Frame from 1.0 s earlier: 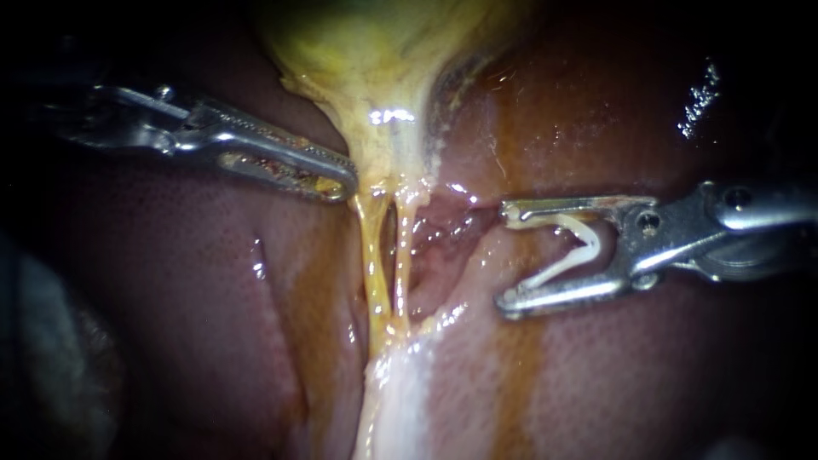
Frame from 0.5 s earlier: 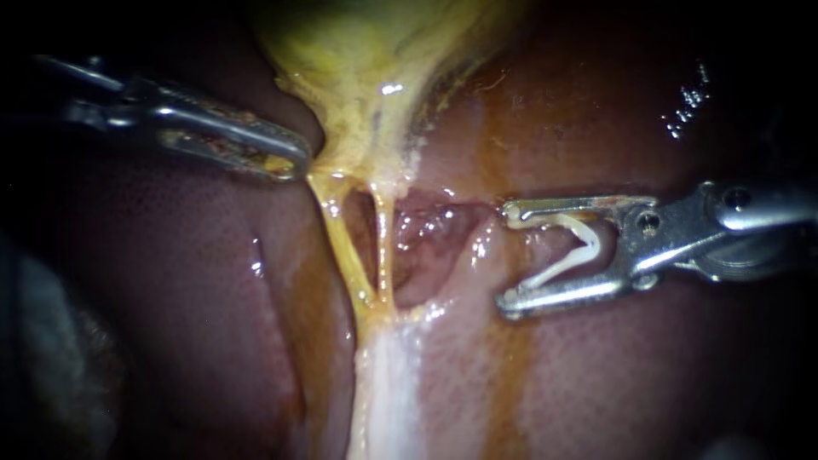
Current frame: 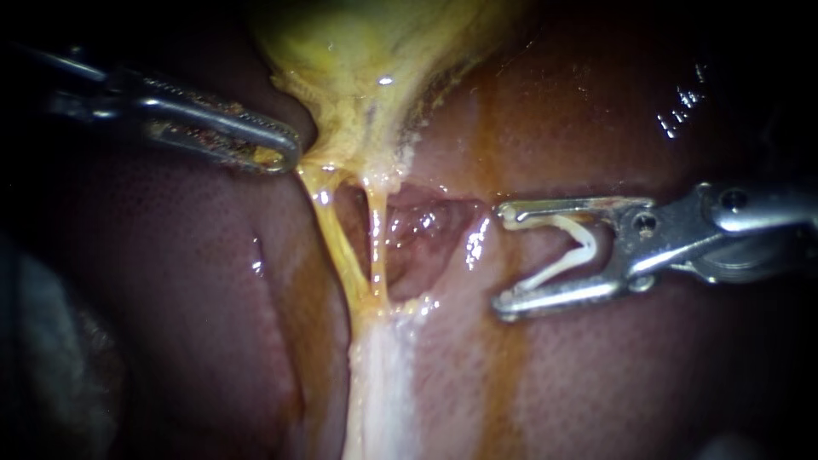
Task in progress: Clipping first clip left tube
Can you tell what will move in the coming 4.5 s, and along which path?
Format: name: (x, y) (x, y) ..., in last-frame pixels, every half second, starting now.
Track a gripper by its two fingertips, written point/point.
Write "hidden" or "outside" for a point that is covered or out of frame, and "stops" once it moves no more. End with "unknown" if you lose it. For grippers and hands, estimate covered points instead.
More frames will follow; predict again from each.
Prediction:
white surgical clip: (557, 253) (481, 268) (450, 275) (419, 281) (390, 291) (361, 304) (346, 318) (340, 331) (335, 341) (333, 334)
yellow duct tube: (337, 244) (339, 244) (340, 245) (341, 246) (340, 249) (338, 252) (335, 256) (331, 261) stops
right gripper: (500, 215)/(495, 307) (428, 231)/(412, 321) (402, 241)/(387, 326) (375, 250)/(361, 330) (344, 263)/(335, 341) (311, 278)/(306, 356) (294, 294)/(291, 369) (287, 310)/(283, 382) (280, 325)/(277, 387) (277, 333)/(277, 358)

